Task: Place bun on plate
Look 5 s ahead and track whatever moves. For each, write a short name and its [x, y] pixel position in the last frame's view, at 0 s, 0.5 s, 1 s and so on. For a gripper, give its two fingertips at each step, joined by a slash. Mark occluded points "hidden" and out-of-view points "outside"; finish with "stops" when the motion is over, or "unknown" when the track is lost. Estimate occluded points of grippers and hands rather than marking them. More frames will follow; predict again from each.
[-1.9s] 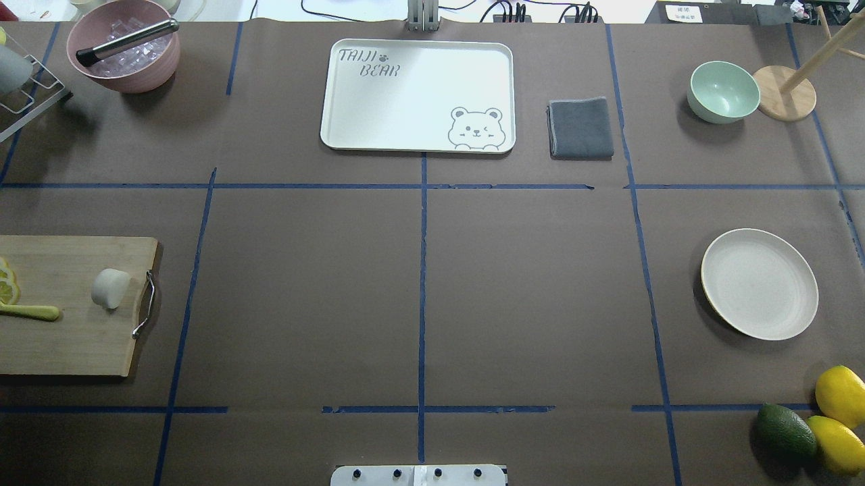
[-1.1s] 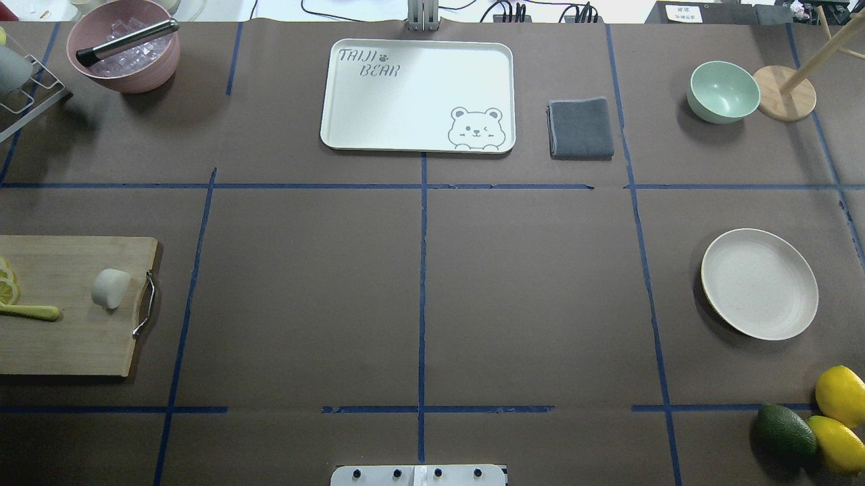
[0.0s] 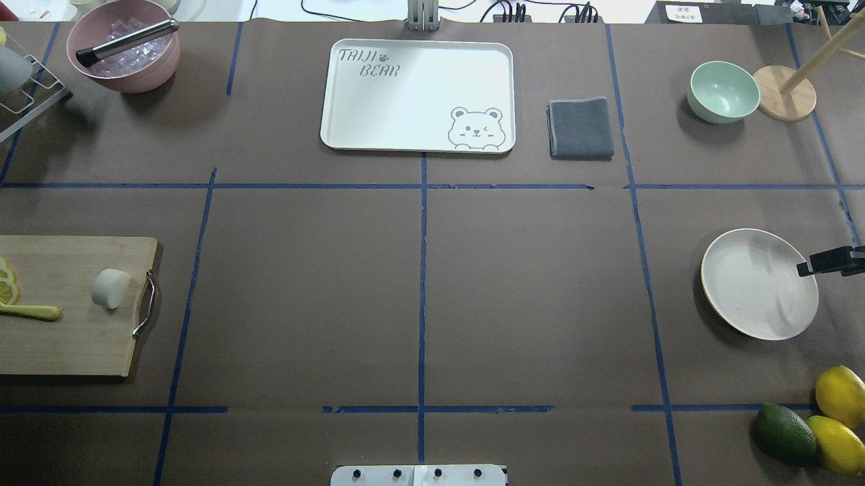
round white plate: [760, 283] [755, 286] [751, 289] [746, 291] [575, 250] [452, 244] [409, 260] stops
robot's right gripper: [797, 271]/[837, 270] [790, 285]/[825, 283] [795, 291]/[806, 290] [766, 267]/[768, 266] [628, 231]/[630, 231] [487, 250]/[489, 251] [457, 271]/[470, 275] [462, 248]/[504, 259] [554, 187]/[607, 189] [740, 152]/[792, 142] outside

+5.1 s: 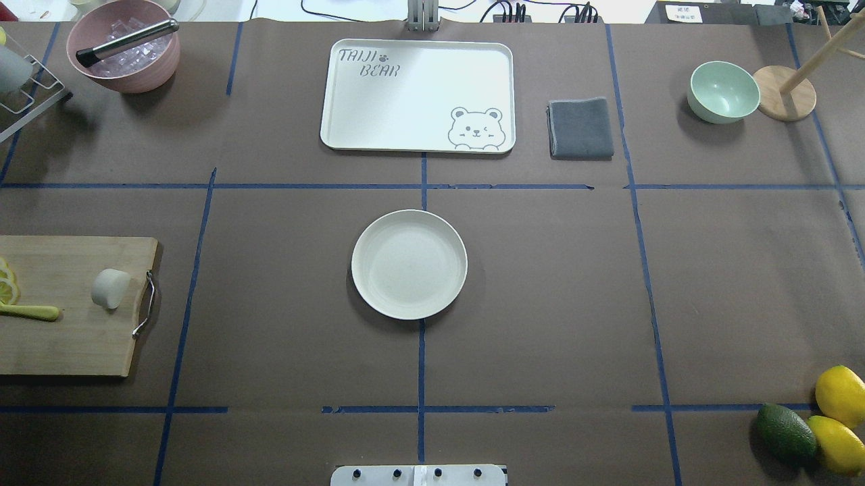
white bun: [111, 288] [111, 288] [111, 288] [111, 288] [111, 288] [114, 288] [144, 279] [206, 258] [339, 263] [419, 266] [419, 262]
robot's left gripper: outside outside outside [20, 233]/[63, 243] [88, 271]/[133, 280] [106, 281]/[133, 286] [119, 275]/[135, 278] [204, 249]/[222, 251] [350, 259]/[367, 258] [410, 263]/[428, 261] [405, 258]/[435, 254]

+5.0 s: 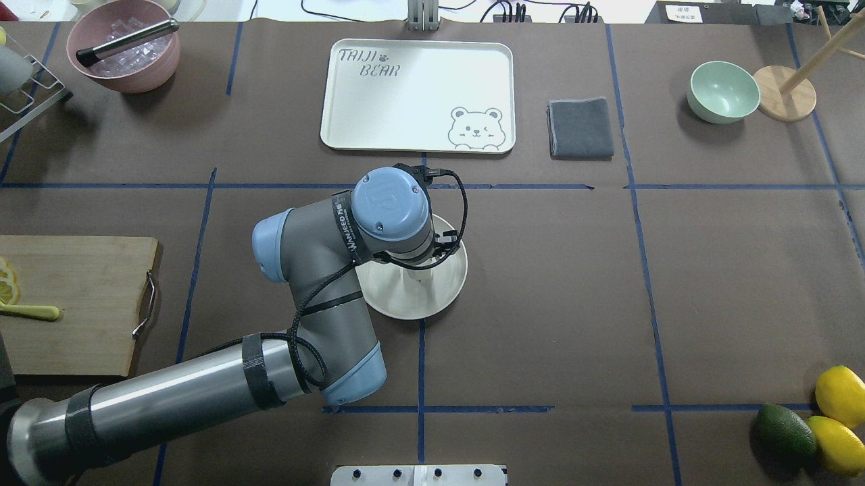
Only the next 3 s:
robot's left gripper: [405, 258]/[435, 254] [357, 237]/[409, 236] [180, 199]/[236, 211] outside/[3, 189] outside outside outside

